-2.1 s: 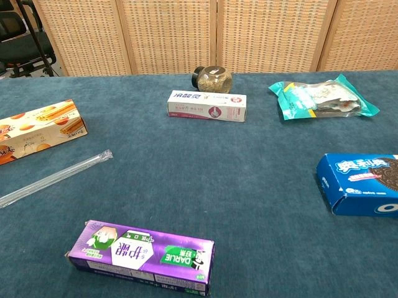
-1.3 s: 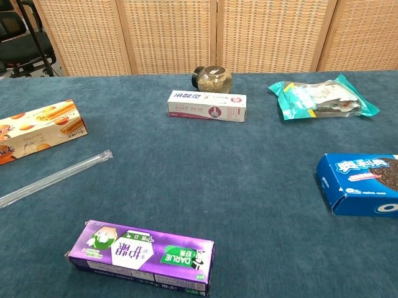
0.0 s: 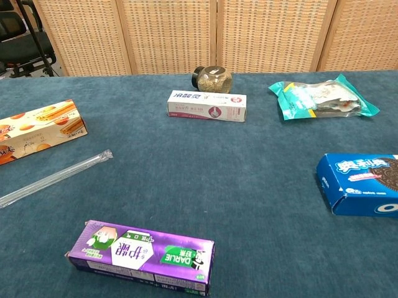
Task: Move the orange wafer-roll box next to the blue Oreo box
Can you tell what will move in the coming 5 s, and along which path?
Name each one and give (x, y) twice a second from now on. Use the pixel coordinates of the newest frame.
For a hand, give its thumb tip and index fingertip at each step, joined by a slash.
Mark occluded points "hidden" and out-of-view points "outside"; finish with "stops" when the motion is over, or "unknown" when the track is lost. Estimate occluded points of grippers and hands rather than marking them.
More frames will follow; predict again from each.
orange wafer-roll box: (30, 133) (30, 133) (30, 133) (30, 133) (29, 130) (28, 129) (31, 124) (53, 111) (109, 108) (153, 123) (169, 140)
left robot hand: outside outside (12, 138)/(11, 93) (25, 150)/(24, 107) (26, 146)/(24, 109) (27, 141)/(25, 109) (30, 135)/(28, 103) (53, 121)/(54, 88) (105, 120)/(112, 85) (148, 135)/(159, 99) (164, 152)/(176, 115)

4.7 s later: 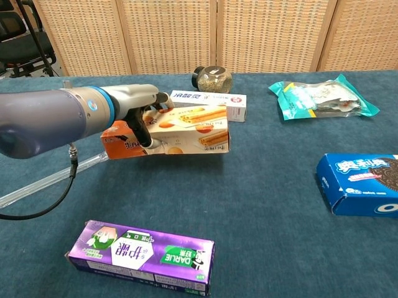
orange wafer-roll box: (166, 132) (172, 145) (169, 150) stops
left robot hand: (160, 144)/(172, 107) (167, 157)/(179, 120) (159, 173)/(178, 121) (159, 162)/(178, 106) (128, 126)/(150, 66) (39, 114)/(66, 44) outside outside outside outside outside
right robot hand: outside outside outside outside outside outside outside outside (397, 149)/(368, 70) (325, 165)/(285, 94) (272, 153)/(246, 95)

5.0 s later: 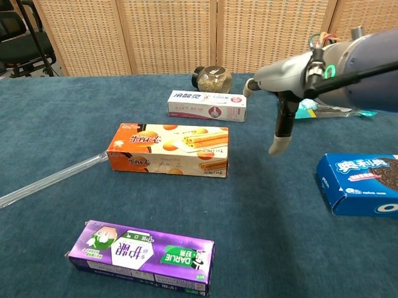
orange wafer-roll box: (168, 150) (168, 150) (168, 150) (168, 150) (167, 150) (164, 149) (164, 148) (164, 148) (165, 149) (170, 151) (179, 148)
right robot hand: (272, 153)/(246, 95) (260, 165)/(243, 108) (226, 169)/(212, 112) (197, 173)/(186, 116) (181, 178)/(174, 120) (169, 176)/(164, 121) (154, 174)/(152, 121) (148, 174)/(147, 121) (160, 176)/(153, 122) (173, 175)/(163, 125) (181, 167)/(171, 122)

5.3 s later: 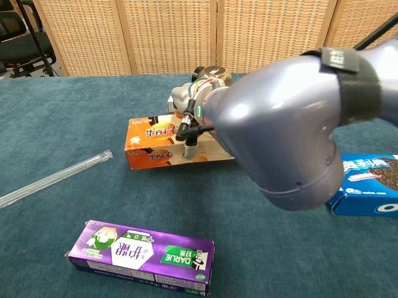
orange wafer-roll box: (187, 139) (226, 123) (275, 108) (322, 105) (352, 114) (367, 124) (376, 136) (371, 144) stops
right robot hand: (188, 158)/(178, 114) (224, 143)/(213, 98) (269, 127)/(257, 83) (316, 123)/(303, 80) (348, 131)/(334, 89) (369, 142)/(352, 99) (385, 151)/(362, 109) (382, 142)/(348, 99) (379, 102)/(344, 56) (374, 86)/(334, 27) outside

